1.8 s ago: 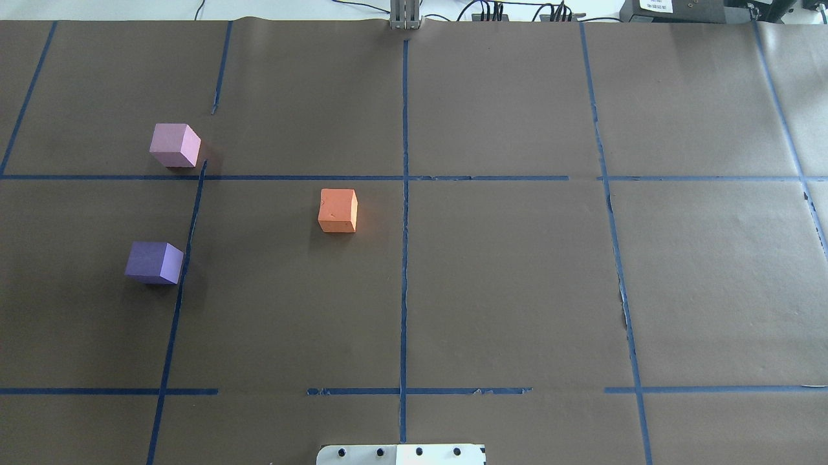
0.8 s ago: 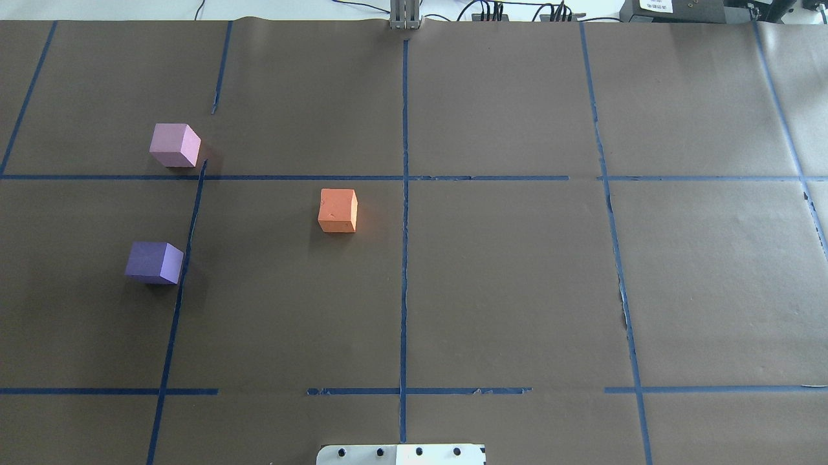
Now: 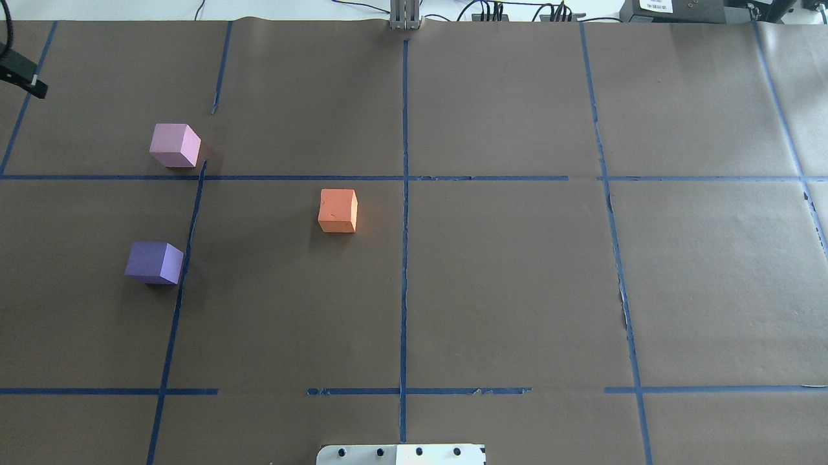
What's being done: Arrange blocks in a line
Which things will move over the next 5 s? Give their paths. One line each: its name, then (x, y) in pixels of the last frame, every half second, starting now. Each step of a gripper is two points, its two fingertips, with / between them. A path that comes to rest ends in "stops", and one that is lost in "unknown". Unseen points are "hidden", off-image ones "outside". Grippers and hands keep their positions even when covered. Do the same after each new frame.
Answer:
orange block: (338, 211) (338, 211) (338, 211) (338, 211) (338, 211) (338, 211) (338, 211) (338, 211) (325, 198) (272, 194) (213, 196)
black robot gripper: (0, 93)/(44, 94) (134, 126)/(192, 127) (210, 161)/(270, 166) (263, 186)/(320, 191) (289, 190)/(345, 192) (302, 192)/(355, 192) (308, 208)/(360, 208) (316, 218)/(361, 219) (304, 204)/(344, 207) (250, 200)/(292, 204) (190, 202)/(231, 208)

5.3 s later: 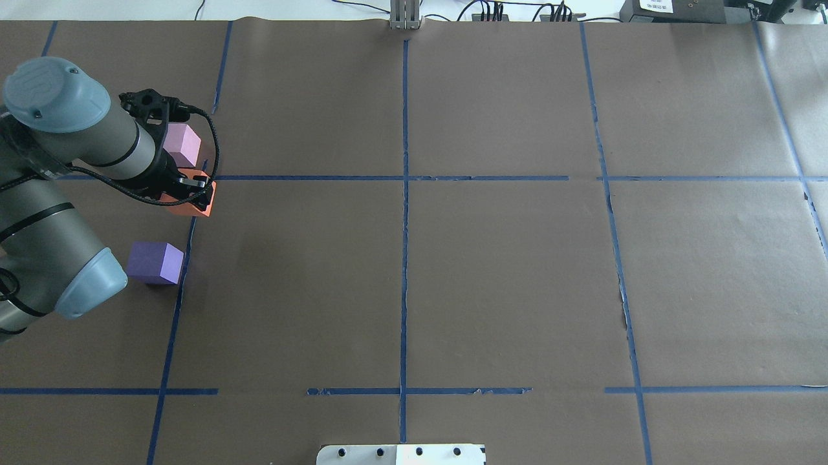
orange block: (189, 192) (175, 184) (165, 191) (159, 196) stops
black robot gripper: (167, 199)/(206, 205) (154, 192)/(191, 197) (144, 197)/(182, 202) (138, 200)/(176, 207) (129, 200)/(178, 205) (122, 190)/(175, 195) (69, 126)/(126, 136) (5, 81)/(65, 93) outside outside outside

